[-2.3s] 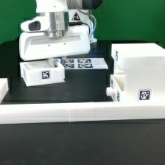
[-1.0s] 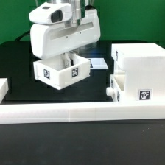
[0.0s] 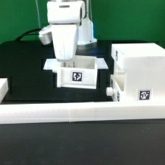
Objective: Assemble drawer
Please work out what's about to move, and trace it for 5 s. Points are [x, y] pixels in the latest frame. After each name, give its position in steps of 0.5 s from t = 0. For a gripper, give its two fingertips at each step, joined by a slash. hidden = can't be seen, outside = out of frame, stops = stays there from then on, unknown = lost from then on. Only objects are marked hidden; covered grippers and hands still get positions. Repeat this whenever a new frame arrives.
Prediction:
white drawer with knob: [77, 72] [82, 72] [84, 72] [92, 71] [94, 73] [98, 73] [100, 74] [102, 74] [103, 74] [105, 74] [106, 75]
gripper: [70, 68]/[70, 68] [73, 69]/[73, 68] [73, 69]/[73, 68] [80, 68]/[79, 68] [81, 70]/[81, 70] [85, 71]/[85, 70] [86, 71]/[86, 71] [88, 71]/[88, 71] [89, 71]/[89, 71] [91, 72]/[91, 71] [92, 72]/[92, 72]

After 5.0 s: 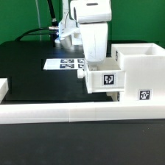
white drawer with knob: [106, 75] [107, 75] [108, 75] [105, 75] [105, 75] [105, 75] [105, 75] [106, 75] [108, 75] [111, 74] [125, 73]
gripper: [92, 72]/[92, 72] [93, 72]/[93, 72] [95, 72]/[95, 72] [92, 72]/[92, 72] [93, 70]/[91, 63] [83, 50]/[81, 44] [55, 66]/[55, 57] [64, 79]/[64, 68] [82, 81]/[79, 69] [88, 81]/[84, 70] [102, 80]/[96, 68]

